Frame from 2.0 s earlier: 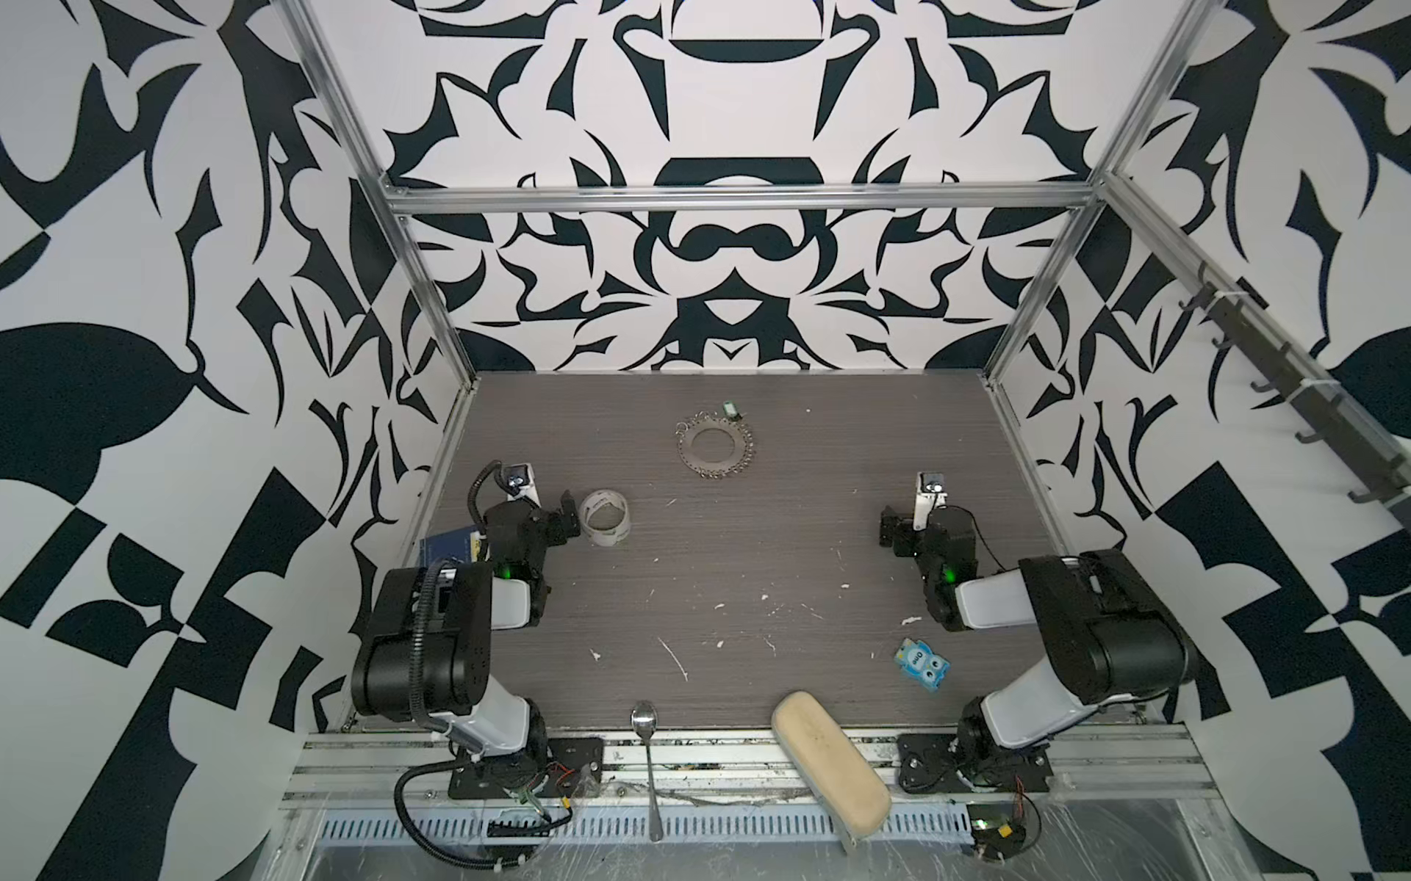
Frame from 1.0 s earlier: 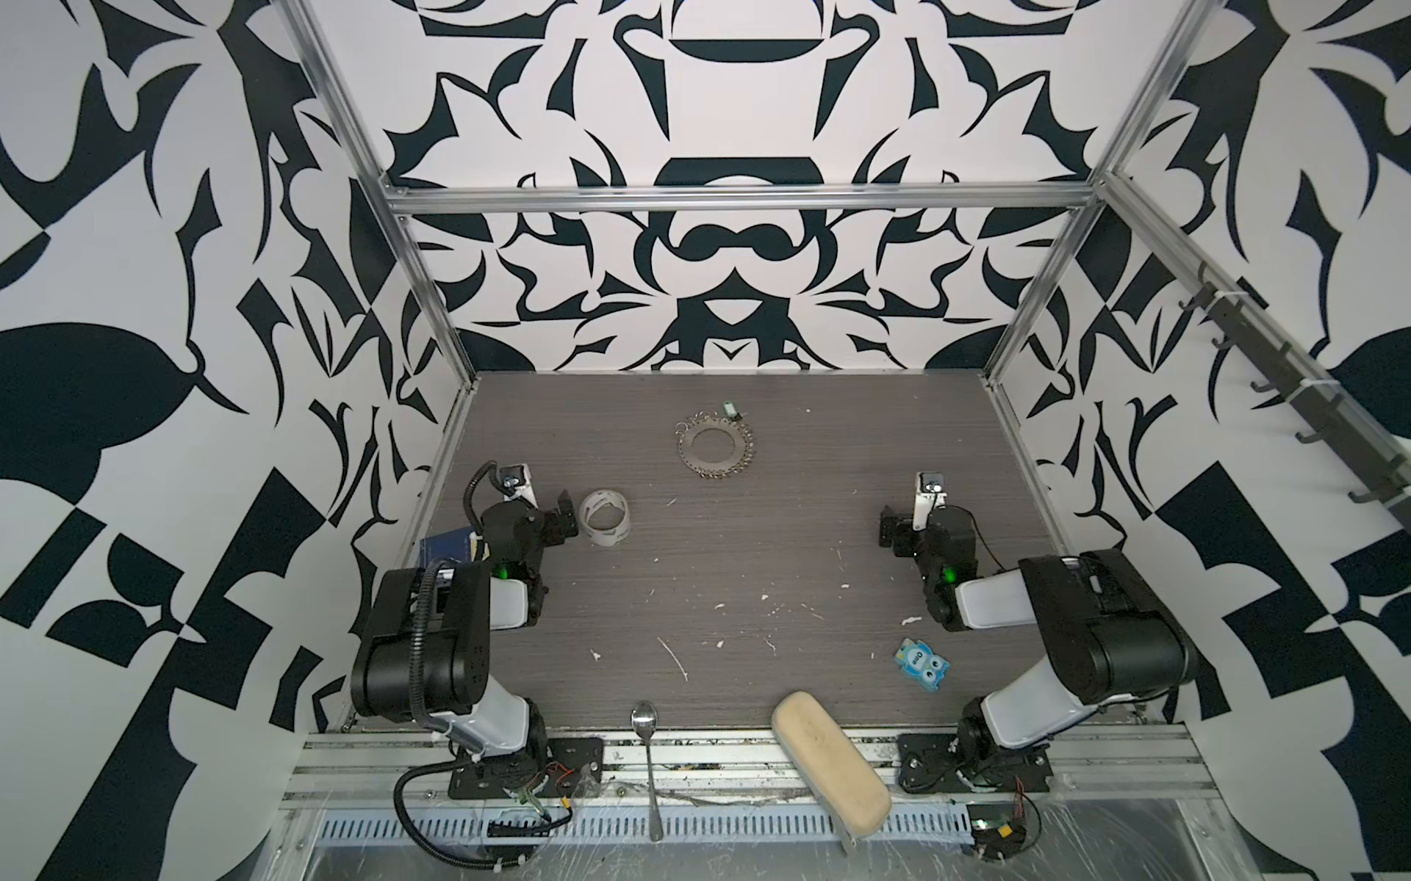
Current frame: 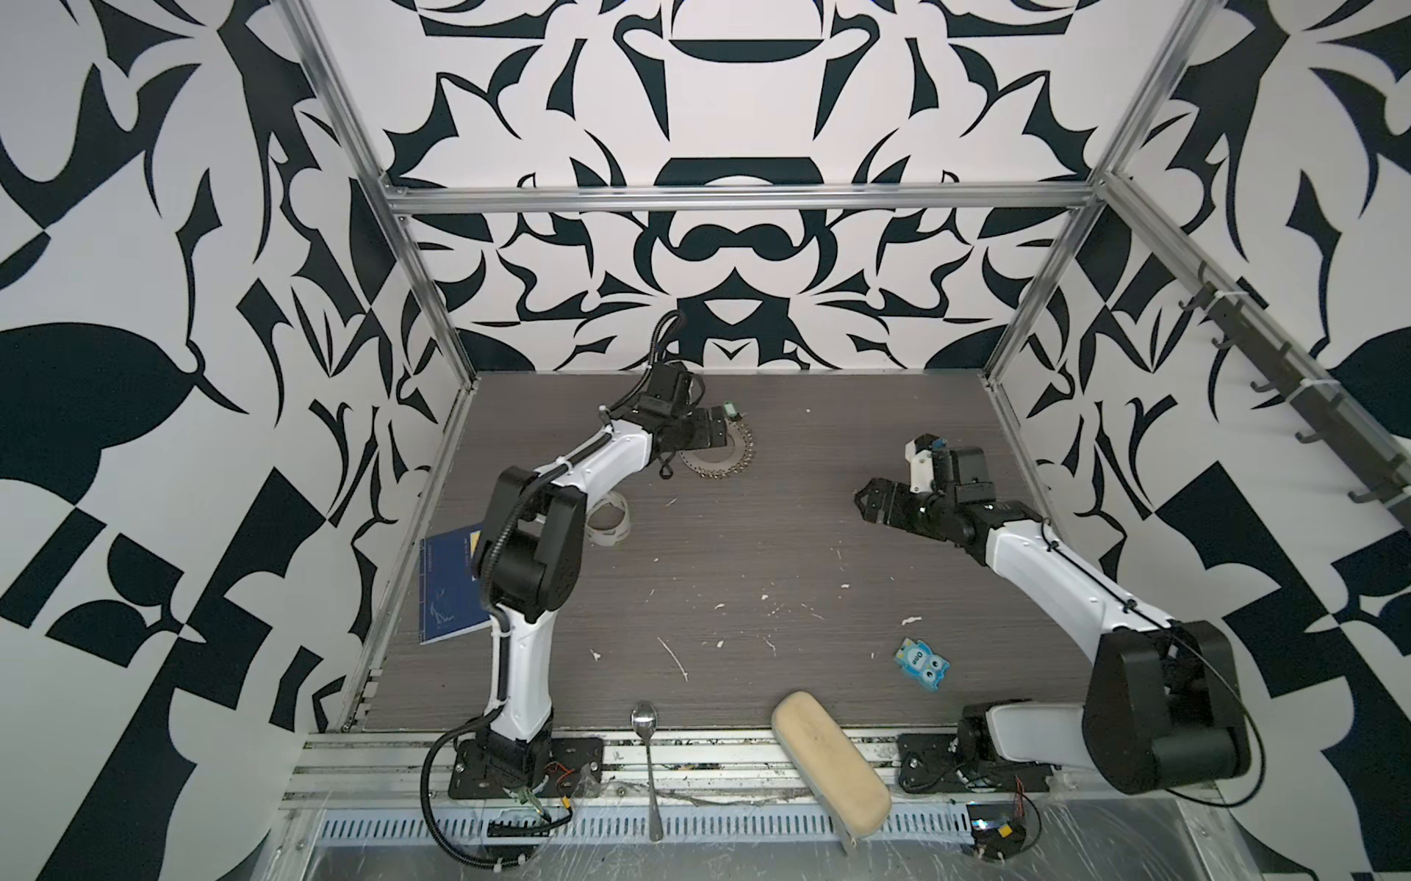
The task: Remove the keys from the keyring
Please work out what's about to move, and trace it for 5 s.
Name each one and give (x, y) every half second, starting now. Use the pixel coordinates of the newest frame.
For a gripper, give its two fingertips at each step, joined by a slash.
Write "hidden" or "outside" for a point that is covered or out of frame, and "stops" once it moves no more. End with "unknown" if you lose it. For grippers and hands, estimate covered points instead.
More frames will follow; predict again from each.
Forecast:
large metal keyring disc with small rings: (714, 445) (714, 445) (714, 445) (714, 445) (714, 445) (716, 448) (729, 513) (732, 533) stops
small green-capped key: (732, 412) hidden hidden hidden hidden hidden hidden hidden (732, 480) stops
robot's left gripper: (679, 433)/(725, 427) (722, 442)/(765, 438) (734, 458)/(777, 454) (737, 455)/(780, 454) (725, 451)/(768, 449) (727, 457)/(770, 455) (738, 527)/(784, 529) (709, 473)/(760, 472) (668, 472)/(716, 464) (658, 468)/(705, 458) (654, 467)/(703, 458)
robot's right gripper: (858, 499)/(905, 512) (853, 504)/(898, 518) (851, 507)/(896, 520) (851, 507)/(895, 521) (850, 507)/(895, 521) (850, 508)/(895, 522) (849, 498)/(893, 509) (812, 504)/(838, 499) (748, 478)/(770, 475) (722, 475)/(740, 472) (723, 476)/(733, 473)

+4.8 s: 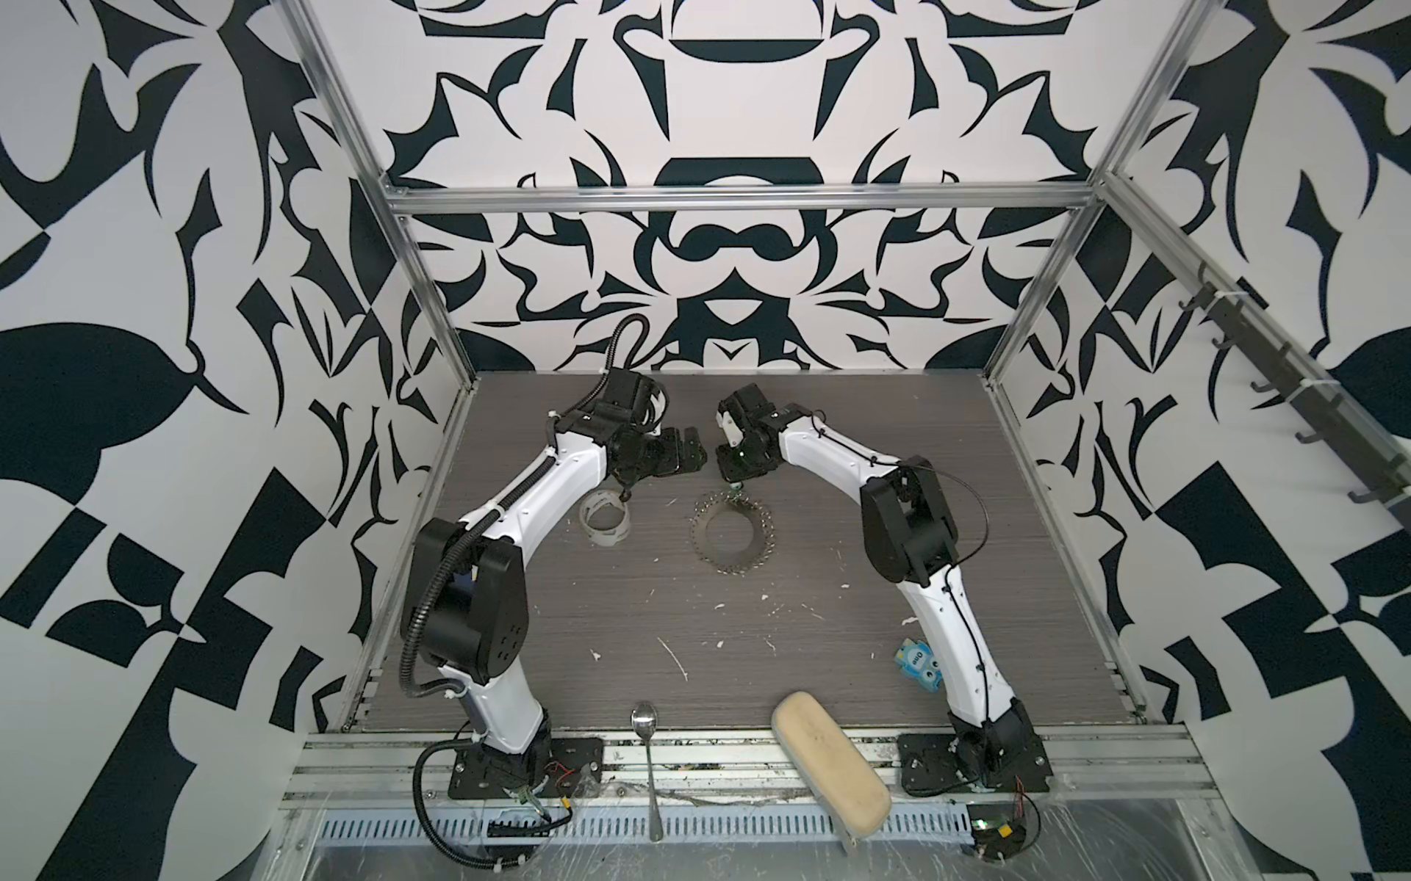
large metal keyring disc with small rings: (732, 533) (732, 533) (727, 531) (723, 520) (739, 465) (769, 436) (767, 442) (764, 448) (760, 451) stops
small green-capped key: (732, 480) (732, 480) (731, 470) (730, 458) (741, 421) (765, 379) (764, 378) (763, 377) (763, 377) (763, 377) (761, 390)
robot's left gripper: (656, 467)/(704, 458) (650, 473)/(699, 464) (643, 459)/(694, 450) (640, 459)/(688, 455) (674, 424)/(713, 436) (717, 422)/(739, 447) (751, 432)/(754, 437) (760, 417)/(761, 419) (758, 406)/(762, 412) stops
robot's right gripper: (723, 474)/(735, 471) (725, 476)/(730, 475) (734, 468)/(734, 468) (729, 446)/(729, 446) (742, 408)/(742, 408) (769, 364)/(769, 364) stops

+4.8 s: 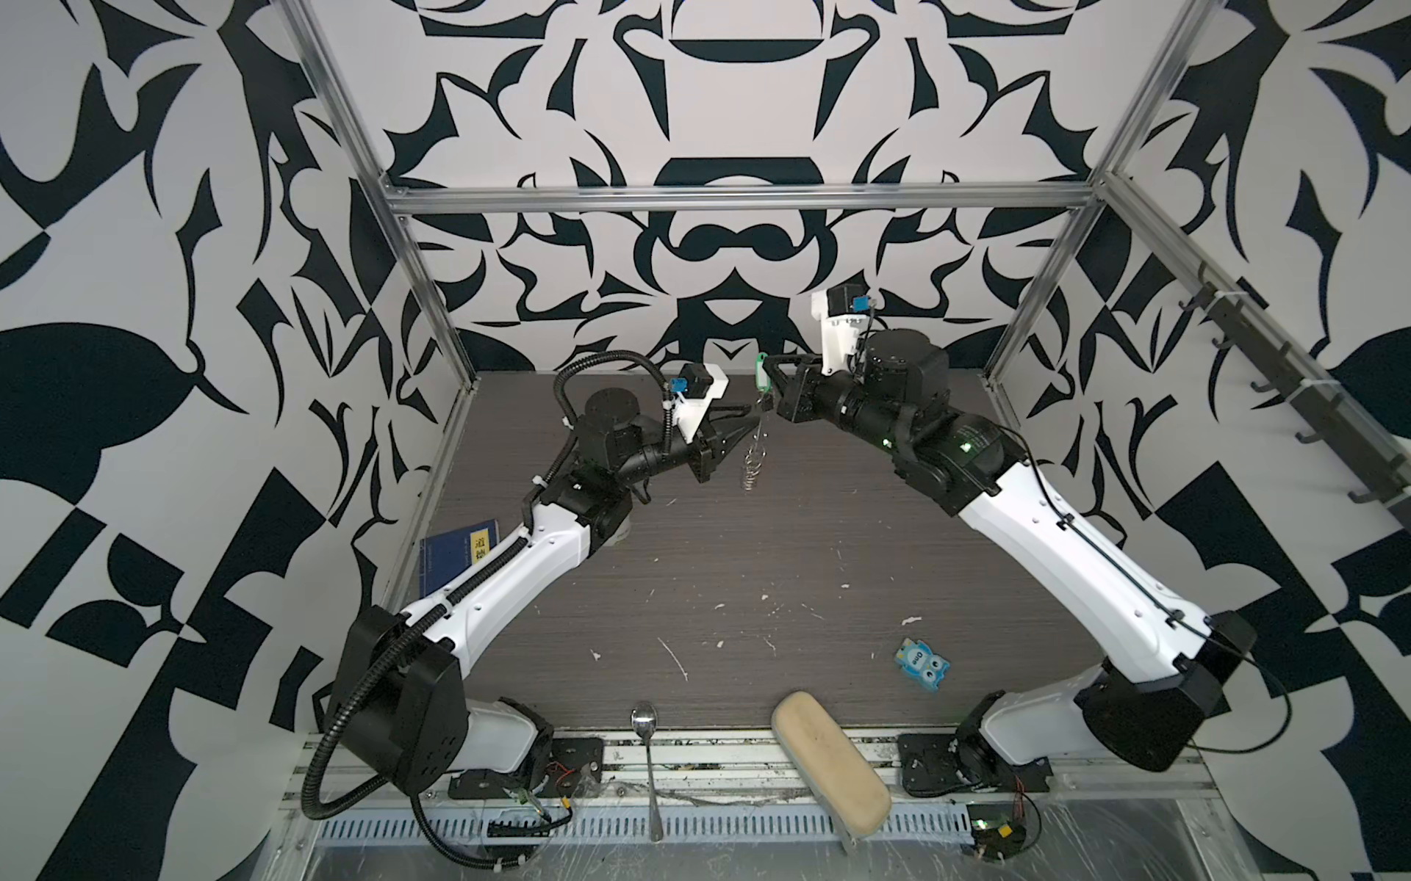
large metal keyring disc with small rings: (756, 449) (750, 462) (744, 474) (734, 491) (711, 526) (701, 540) (710, 531) (716, 520) (726, 493) (731, 486) (720, 483)
small green-capped key: (763, 377) (759, 410) (755, 444) (752, 471) hidden hidden hidden hidden (739, 476) stops
robot's left gripper: (748, 406)/(756, 417) (759, 405)/(761, 408) (757, 407)/(757, 407) (734, 459)/(734, 459) (710, 509)/(710, 509) (700, 508)/(700, 508) (700, 507)/(700, 507) (700, 507)/(700, 507) (690, 459)/(692, 474) (709, 440)/(710, 454) (713, 439)/(713, 452)
robot's right gripper: (767, 361)/(767, 361) (766, 361)/(766, 361) (781, 371)/(782, 371) (781, 434)/(812, 420) (745, 525)/(758, 491) (721, 531)/(726, 503) (710, 521)/(712, 509) (706, 509)/(706, 509) (725, 476)/(725, 476) (735, 455)/(735, 455) (728, 451)/(728, 451)

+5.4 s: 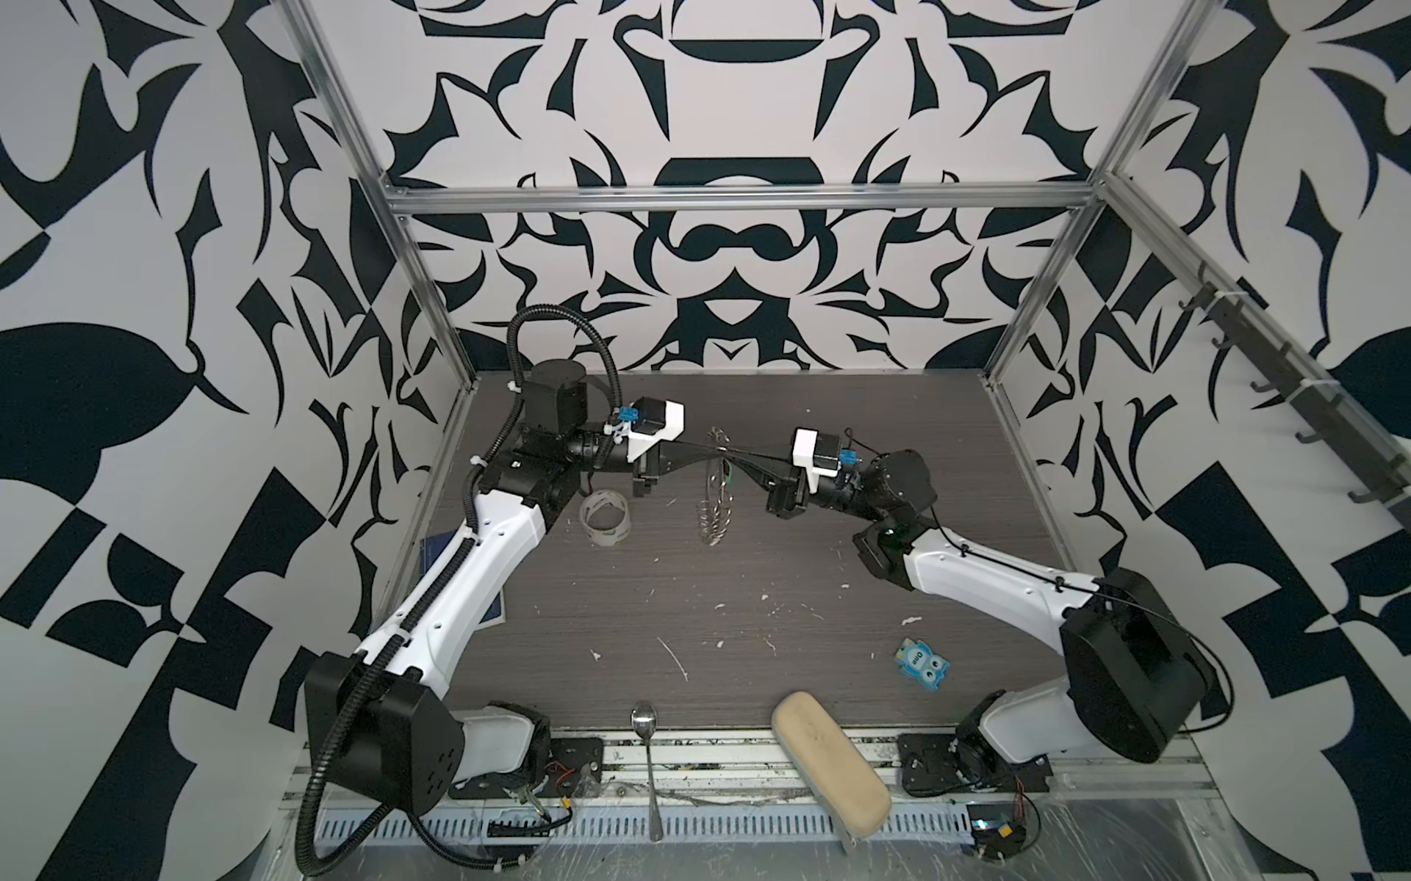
large metal keyring disc with small rings: (717, 487) (718, 481) (723, 492) (723, 496) (723, 501) (723, 500) (727, 499) (741, 473) (741, 460) (737, 466) (737, 476)
small green-capped key: (725, 471) (725, 465) hidden hidden (732, 491) (732, 491) (734, 490) (748, 462) stops
robot's left gripper: (720, 451)/(720, 451) (723, 444)/(723, 444) (725, 459)/(725, 459) (726, 468)/(726, 468) (724, 469)/(724, 469) (725, 470)/(725, 470) (724, 464)/(724, 472) (729, 432)/(731, 450) (731, 418)/(734, 439) (737, 422)/(738, 435) (732, 432)/(732, 432)
robot's right gripper: (726, 452)/(726, 452) (736, 468)/(744, 441) (735, 475)/(739, 458) (732, 470)/(734, 463) (728, 469)/(729, 467) (728, 472)/(729, 466) (728, 471)/(728, 471) (745, 437)/(745, 437) (753, 430)/(753, 430) (749, 431)/(749, 431) (741, 448)/(747, 429)

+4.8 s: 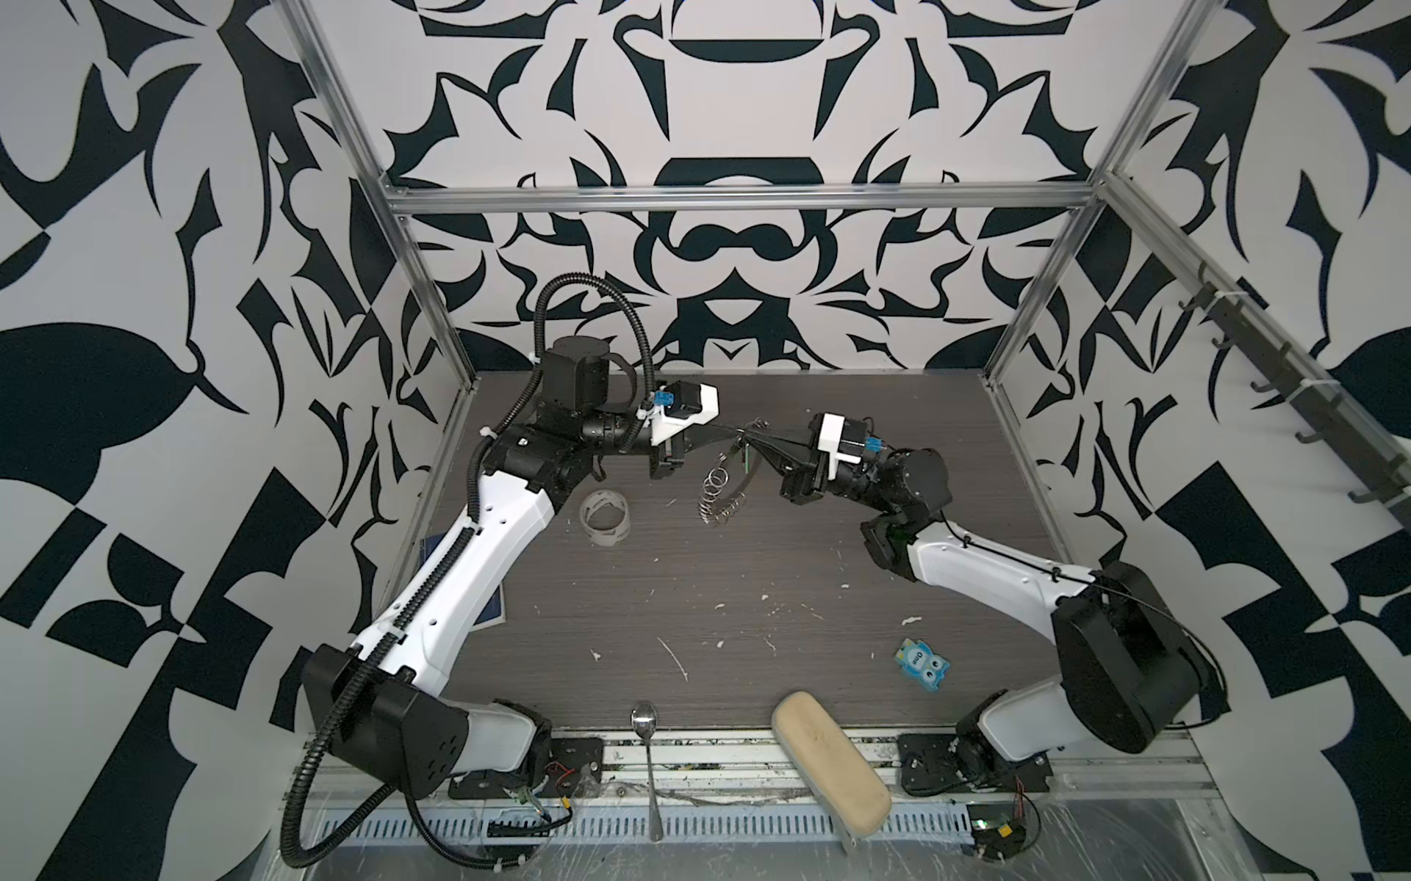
large metal keyring disc with small rings: (732, 474) (744, 480) (737, 482) (731, 487) (732, 489) (744, 478) (759, 459) (746, 462) stops
robot's left gripper: (737, 431)/(737, 431) (741, 438)/(741, 438) (742, 453)/(742, 453) (744, 461)/(744, 461) (744, 459)/(744, 459) (739, 431)/(740, 459) (732, 409)/(734, 429) (741, 410)/(743, 428) (743, 422)/(743, 422) (737, 431)/(737, 431) (739, 437)/(739, 437)
robot's right gripper: (746, 434)/(746, 434) (747, 455)/(752, 438) (760, 465)/(763, 450) (753, 464)/(755, 454) (749, 462)/(749, 462) (755, 449)/(755, 449) (769, 417)/(769, 417) (760, 425)/(760, 425) (755, 425)/(755, 425) (751, 442)/(754, 426) (746, 441)/(747, 435)

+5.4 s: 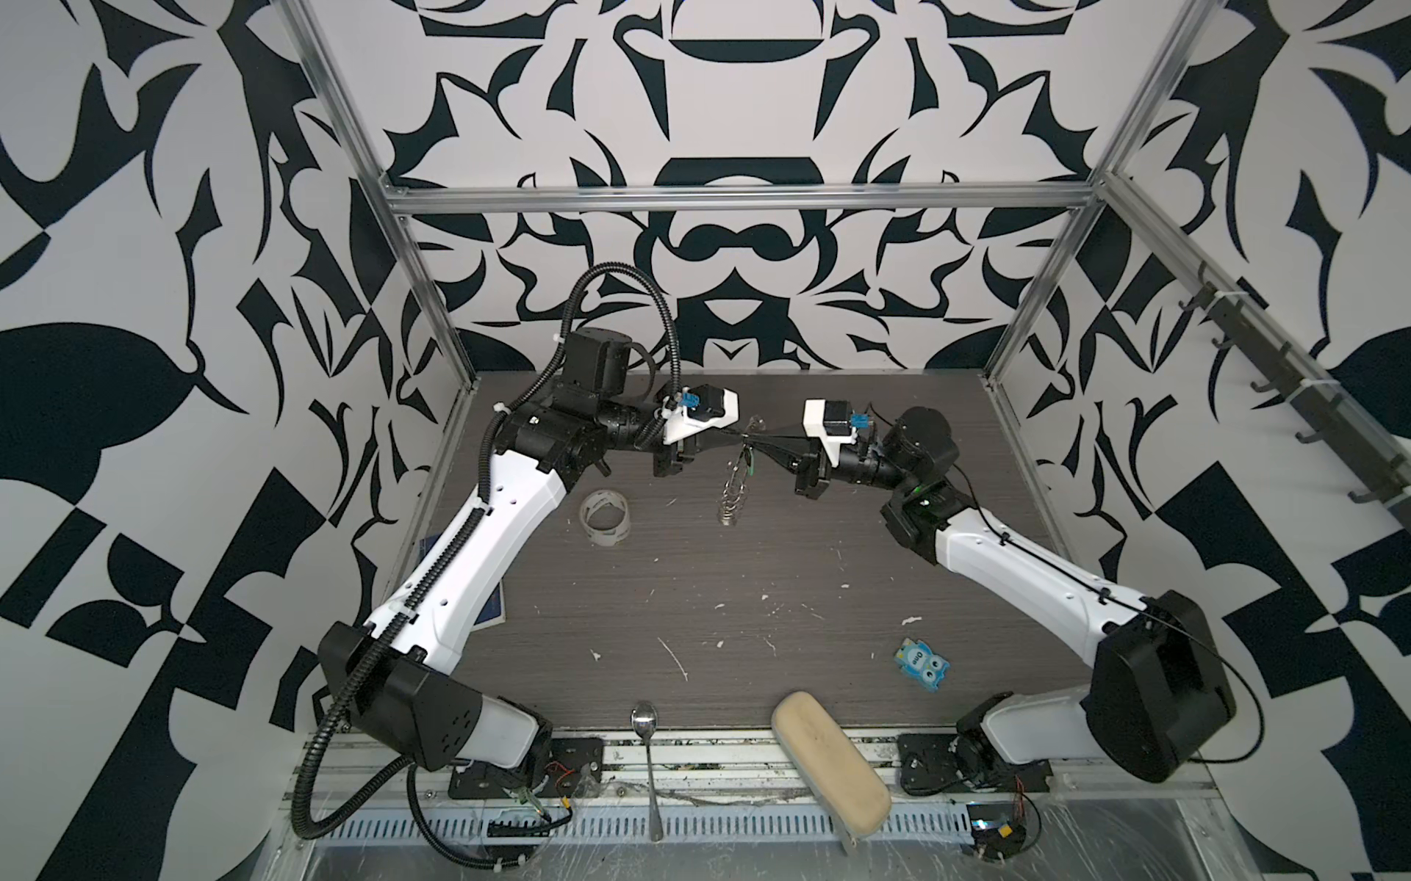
robot's right gripper: (747, 438)/(747, 438) (761, 414)/(761, 414) (759, 418)/(759, 418) (749, 422)/(749, 422) (749, 420)/(749, 420) (749, 416)/(749, 416) (760, 434)/(765, 405) (757, 450)/(763, 423) (742, 447)/(746, 430) (758, 440)/(758, 440) (763, 443)/(763, 442)

